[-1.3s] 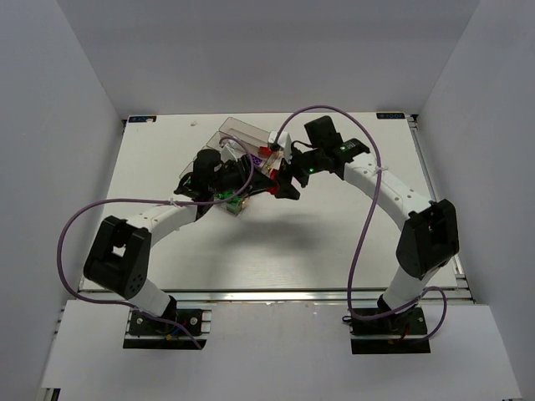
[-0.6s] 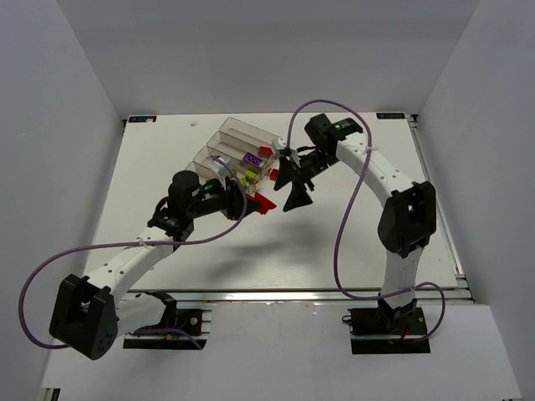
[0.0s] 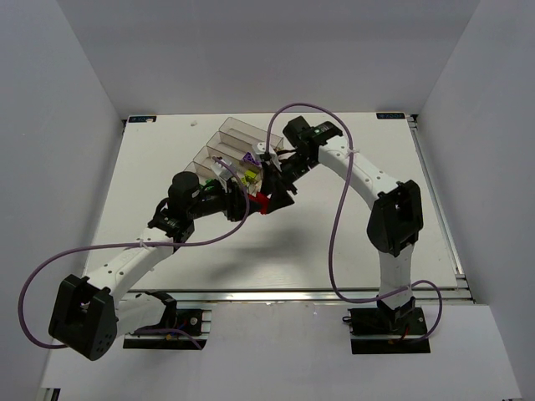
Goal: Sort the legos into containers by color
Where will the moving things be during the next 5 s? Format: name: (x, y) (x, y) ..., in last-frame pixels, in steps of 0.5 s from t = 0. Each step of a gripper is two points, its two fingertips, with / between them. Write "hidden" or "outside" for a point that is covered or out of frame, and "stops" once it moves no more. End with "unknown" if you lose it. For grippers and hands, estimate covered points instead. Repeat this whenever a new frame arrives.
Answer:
red sloped lego piece: (264, 202) (267, 201) (274, 160) (270, 140) (262, 136) (256, 143) stops
small red lego brick: (261, 207) (262, 206) (260, 206) (255, 193) (248, 171) (244, 145) (248, 132) (254, 138) (259, 143) (261, 146) (262, 147)
robot's left gripper: (257, 199)/(262, 205) (258, 199)/(263, 205) (254, 202)/(260, 207) (246, 183)/(253, 186) (237, 170)/(244, 170) (235, 138)/(242, 133) (243, 131)/(249, 126) (243, 130)/(254, 121) (226, 138)/(241, 129) (193, 178)/(209, 168) (185, 191)/(200, 178)
robot's right gripper: (265, 212)/(259, 199) (267, 206)/(263, 199) (277, 172)/(279, 164) (264, 132)/(270, 127) (257, 136)/(269, 125) (274, 128)/(281, 120) (289, 149)/(290, 146) (287, 166)/(292, 157) (280, 183)/(288, 166) (273, 181)/(280, 166) (277, 184)/(279, 177)

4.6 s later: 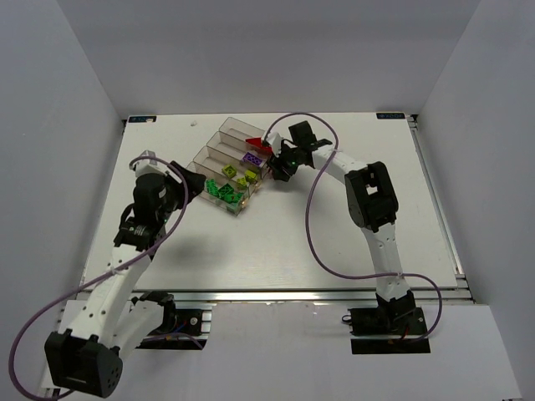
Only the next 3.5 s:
red square lego brick: (275, 175) (280, 182) (271, 147) stops
robot's left gripper: (188, 187)/(203, 176) (185, 191)/(200, 179) (187, 197)/(201, 185) (184, 200)/(198, 187) (181, 204)/(199, 188) (185, 187)/(205, 175) (194, 176)/(214, 168) (197, 174)/(216, 168)
robot's right gripper: (274, 178)/(279, 167) (280, 188)/(282, 180) (268, 144)/(272, 137) (263, 147)/(270, 141) (259, 147)/(274, 133) (302, 116)/(321, 108) (331, 151)/(356, 147) (336, 159)/(362, 154)

